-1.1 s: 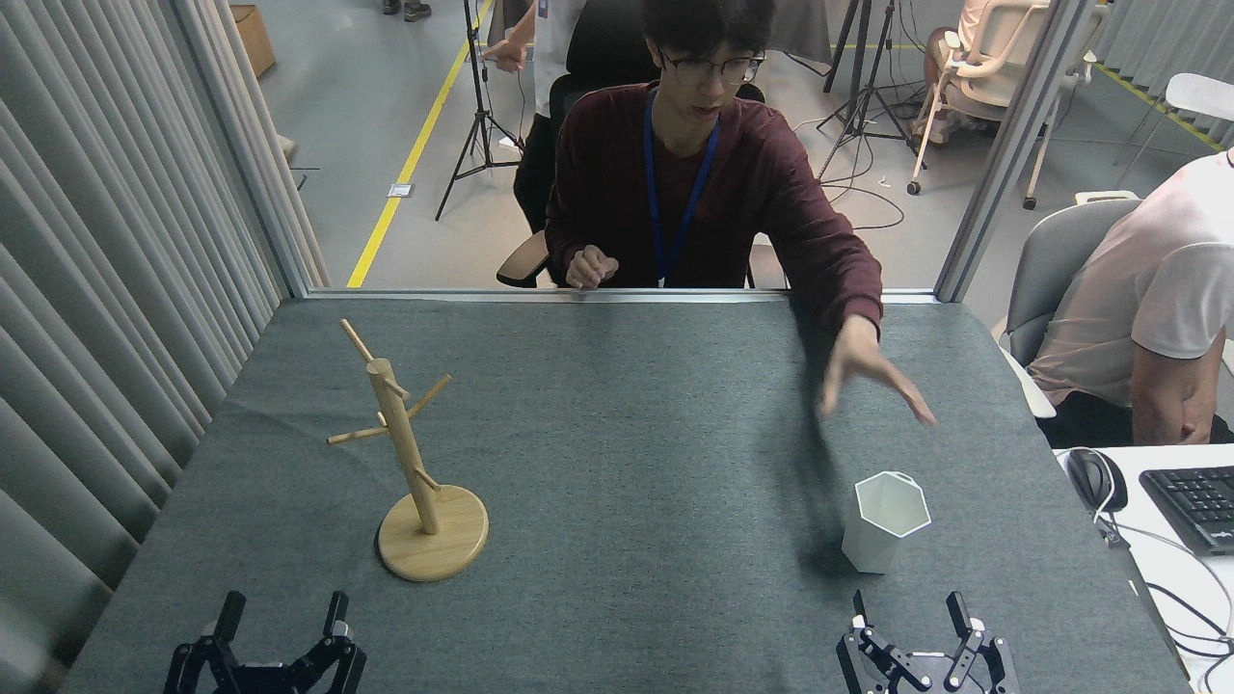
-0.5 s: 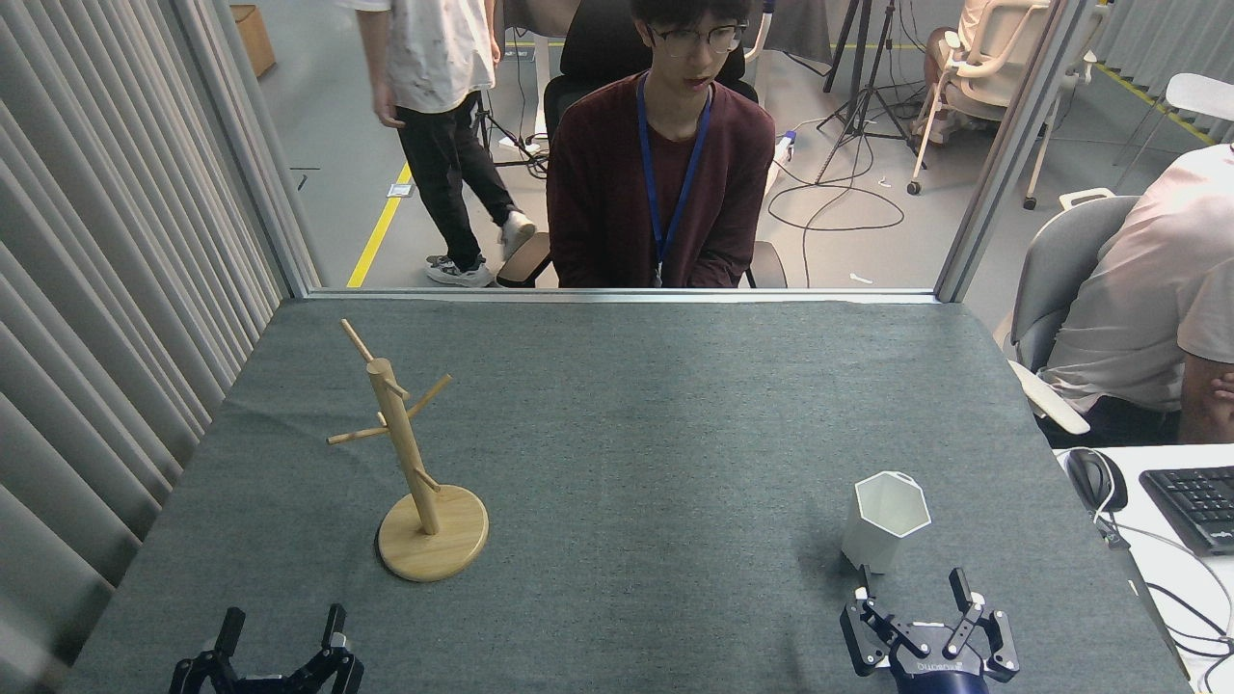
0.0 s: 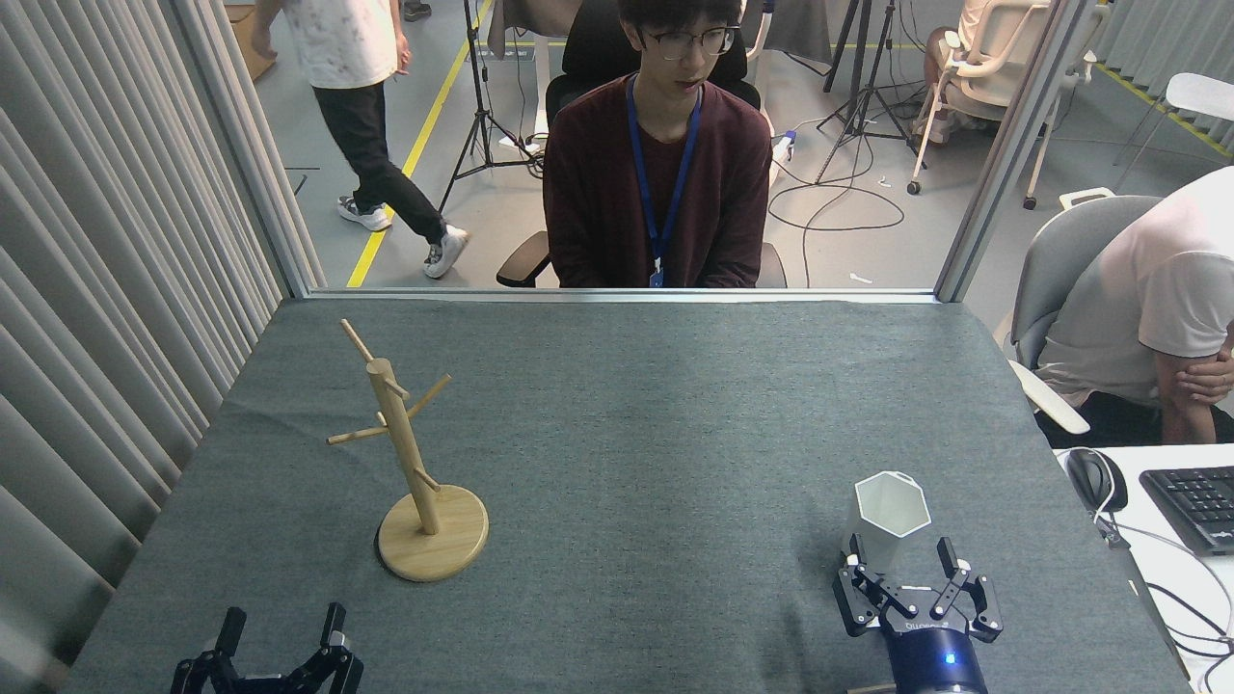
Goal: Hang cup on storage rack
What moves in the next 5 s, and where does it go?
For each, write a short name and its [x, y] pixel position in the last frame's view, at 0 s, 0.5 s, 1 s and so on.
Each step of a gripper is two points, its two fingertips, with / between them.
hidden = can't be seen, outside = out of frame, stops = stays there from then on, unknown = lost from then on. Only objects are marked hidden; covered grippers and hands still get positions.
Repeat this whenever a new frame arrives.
white hexagonal cup: [883, 520] [883, 520] [885, 520] [886, 511] [812, 484] [626, 503] [526, 548] [489, 569] [462, 589] [441, 606] [436, 607]
robot's left gripper: [244, 605]/[335, 600] [241, 607]/[332, 600] [238, 606]/[329, 599] [234, 604]/[326, 599] [280, 588]/[369, 596] [378, 591]/[461, 618] [391, 585]/[475, 616] [422, 585]/[505, 621] [425, 582]/[509, 619] [424, 579]/[507, 615] [457, 576]/[488, 590]
robot's right gripper: [936, 537]/[857, 537] [932, 521]/[855, 520] [921, 508]/[846, 507] [906, 509]/[861, 508] [832, 462]/[785, 467] [629, 478]/[578, 502] [536, 535]/[483, 571] [511, 544]/[457, 583] [475, 565]/[421, 608] [452, 590]/[398, 635] [471, 587]/[385, 659]

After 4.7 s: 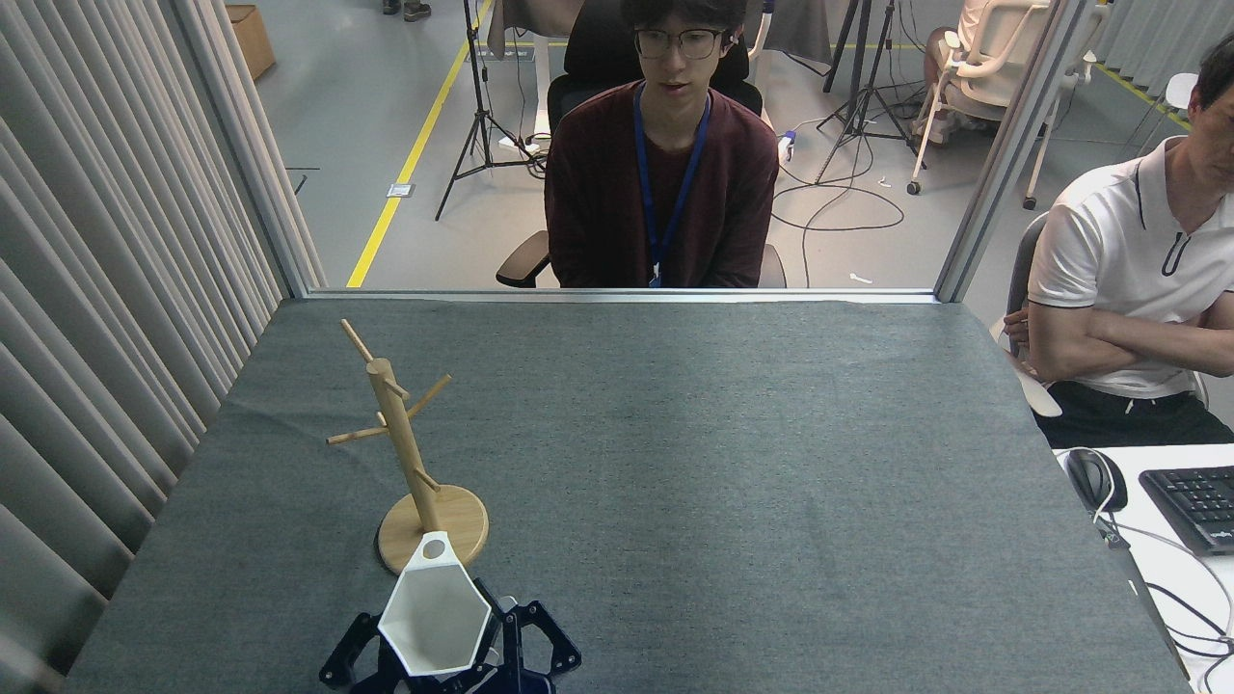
white hexagonal cup: [436, 609] [436, 605] [436, 605] [397, 589] [329, 552] [322, 511] [321, 495] [344, 484] [366, 476] [373, 478] [378, 480]
robot's left gripper: [453, 577]/[490, 593] [452, 573]/[487, 588] [450, 573]/[487, 589] [421, 564]/[457, 575] [308, 529]/[342, 534] [305, 478]/[337, 484] [301, 468]/[333, 474] [325, 454]/[363, 462] [315, 464]/[396, 485] [311, 518]/[391, 539] [289, 569]/[380, 571]
robot's right gripper: [449, 592]/[395, 637] [478, 579]/[388, 652] [552, 514]/[445, 573] [866, 539]/[780, 530] [875, 570]/[789, 564] [871, 572]/[785, 567] [870, 571]/[784, 567] [868, 570]/[782, 567] [867, 570]/[781, 567] [863, 568]/[777, 567] [879, 583]/[792, 582]

